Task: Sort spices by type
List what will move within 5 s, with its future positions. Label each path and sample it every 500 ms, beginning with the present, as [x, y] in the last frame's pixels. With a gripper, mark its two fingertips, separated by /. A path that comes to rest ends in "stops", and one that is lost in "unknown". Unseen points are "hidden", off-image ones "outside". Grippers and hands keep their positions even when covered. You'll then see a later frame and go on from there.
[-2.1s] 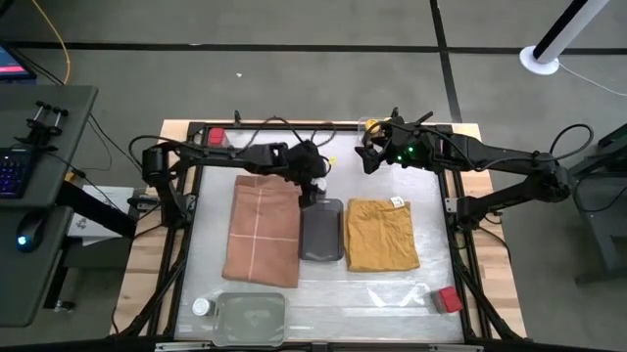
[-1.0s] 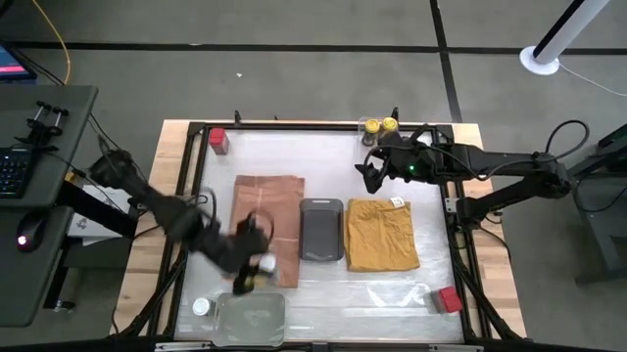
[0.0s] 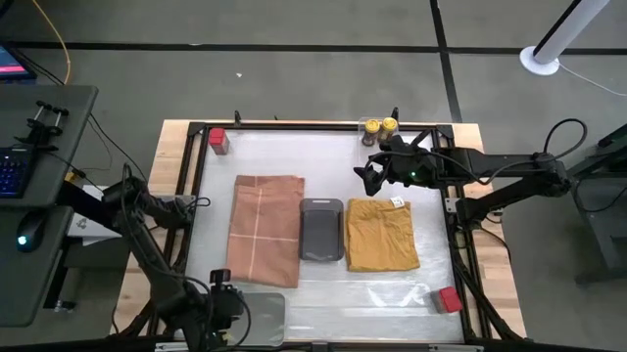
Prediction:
white-lidded spice jar: hidden hidden hidden hidden hidden hidden [209, 268] [240, 286] hidden hidden hidden
gray-green tray: [250, 319] [250, 319] [250, 319] [250, 319] [250, 319] [250, 319] [250, 319] [249, 319] [244, 328] [245, 331] [247, 319]
robot's left gripper: [239, 302]/[238, 315] [234, 301]/[232, 321] [230, 289]/[225, 310] [204, 298]/[200, 319] [206, 298]/[204, 319] [208, 300]/[205, 320] [194, 266]/[194, 278] [248, 277]/[245, 290] [250, 297]/[247, 311] [236, 315]/[230, 328] [248, 297]/[244, 309]

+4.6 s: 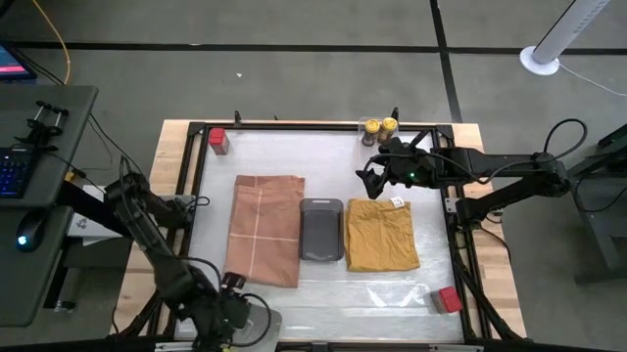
gray-green tray: [245, 331] [248, 316] [250, 307] stops
red-lidded square spice jar: [446, 300] [446, 300] [446, 300] [446, 300] [446, 300] [446, 300] [446, 300] [446, 300] [446, 300] [445, 302] [415, 275]
robot's left gripper: [239, 314]/[234, 327] [250, 291]/[246, 303] [244, 291]/[243, 303] [245, 285]/[244, 307] [248, 280]/[246, 304] [252, 184]/[262, 203] [293, 174]/[296, 192] [308, 172]/[307, 185] [308, 169]/[308, 180] [308, 170]/[308, 180] [305, 166]/[302, 177]
robot's right gripper: [357, 172]/[370, 160] [356, 173]/[370, 161] [356, 173]/[370, 161] [356, 173]/[370, 161] [356, 173]/[370, 161] [356, 180]/[367, 166] [380, 237]/[395, 229] [425, 302]/[448, 297] [441, 302]/[461, 292] [440, 308]/[458, 297] [437, 303]/[448, 293]

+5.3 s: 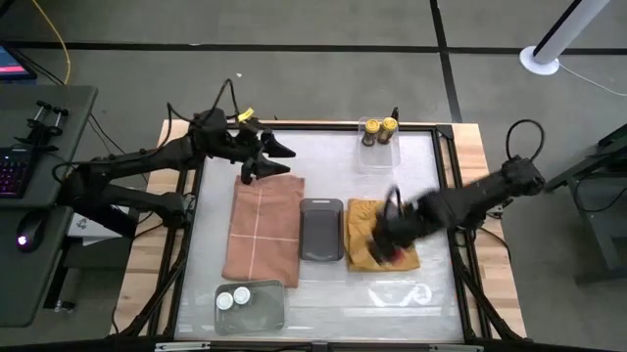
red-lidded square spice jar: [393, 254] [342, 217] [334, 217] [327, 216] [320, 214] [319, 214] [319, 215] [317, 214] [308, 216] stops
robot's left gripper: [296, 155]/[291, 169] [291, 178]/[288, 195] [283, 177]/[283, 196] [282, 178]/[282, 197] [288, 188]/[286, 207] [270, 178]/[270, 184] [258, 181]/[258, 181] [256, 177]/[256, 177] stops
robot's right gripper: [385, 254]/[397, 247] [333, 216]/[345, 210] [326, 217]/[339, 213] [322, 214]/[338, 208] [343, 218]/[353, 205] [332, 209]/[332, 209] [332, 215]/[332, 215] [331, 213]/[331, 213] [317, 213]/[317, 213] [318, 207]/[318, 207] [324, 206]/[324, 206]

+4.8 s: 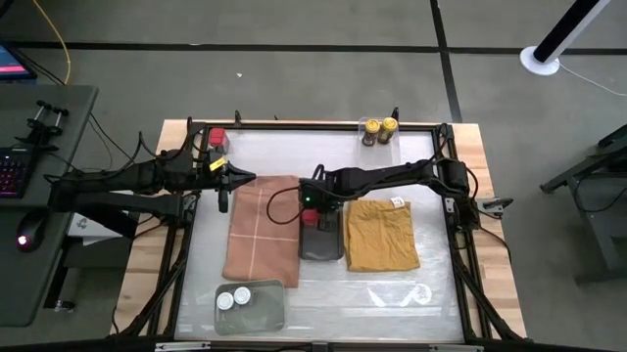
red-lidded square spice jar: [218, 141] hidden hidden [218, 141] [218, 141] [221, 141] [235, 146] [247, 152] [258, 160] [267, 165] [267, 165]
robot's left gripper: [256, 176]/[256, 176] [257, 152]/[259, 156] [228, 122]/[244, 129] [222, 124]/[223, 124] [220, 126]/[220, 126] [219, 130]/[219, 130] [235, 135]/[235, 135] [261, 142]/[261, 142] [276, 157]/[276, 157] [268, 146]/[268, 146] [271, 145]/[272, 148]
robot's right gripper: [321, 207]/[321, 207] [330, 194]/[330, 194] [349, 168]/[349, 168] [353, 176]/[353, 176] [353, 176]/[353, 176] [353, 177]/[353, 177] [353, 177]/[353, 177] [349, 176]/[349, 176] [347, 176]/[347, 176] stops

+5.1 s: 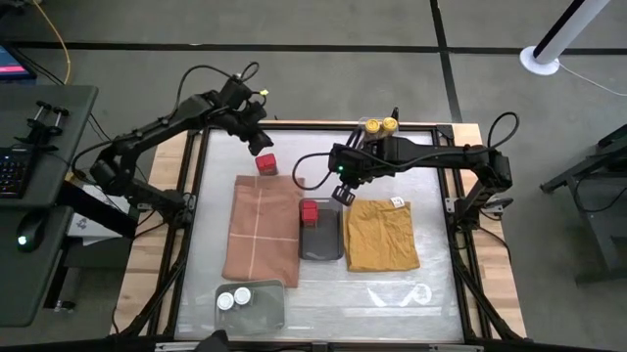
red-lidded square spice jar: [267, 165] [267, 165] [267, 165] [267, 165] [267, 165] [267, 165] [277, 157] [298, 158] [313, 190] [321, 208] [326, 217]
robot's left gripper: [270, 141]/[272, 144] [263, 138]/[266, 142] [259, 143]/[265, 151] [263, 149]/[271, 163] [264, 150]/[269, 166] [258, 160]/[264, 175] [262, 157]/[266, 167] [302, 160]/[300, 171] [335, 196]/[325, 203] [333, 206]/[322, 209] [328, 211]/[317, 213]
robot's right gripper: [344, 177]/[344, 177] [362, 182]/[362, 182] [388, 199]/[388, 199] [384, 222]/[384, 222] [383, 223]/[383, 223] [382, 223]/[382, 223] [382, 223]/[382, 223] [381, 224]/[381, 224] [383, 230]/[383, 230] stops

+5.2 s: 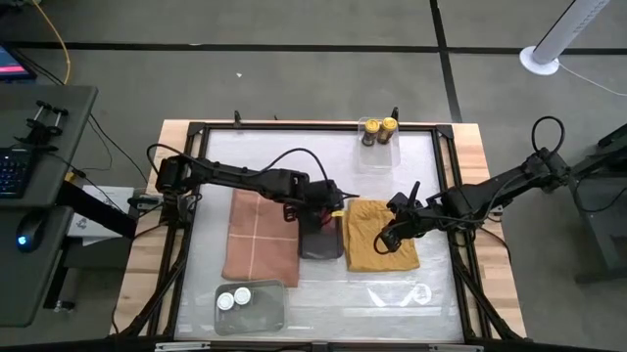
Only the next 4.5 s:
robot's left gripper: [331, 210]/[317, 214] [335, 202]/[318, 208] [310, 181]/[302, 195] [275, 196]/[275, 197] [272, 196]/[272, 196] [273, 196]/[273, 196] [273, 193]/[273, 193] [276, 197]/[276, 197] [282, 211]/[282, 211] [267, 184]/[267, 184]
robot's right gripper: [383, 230]/[383, 230] [381, 230]/[381, 230] [352, 223]/[352, 223] [336, 240]/[336, 240] [333, 237]/[333, 237] [327, 225]/[327, 225] [339, 221]/[339, 221] [339, 211]/[339, 211] [333, 212]/[333, 212] [352, 195]/[352, 195]

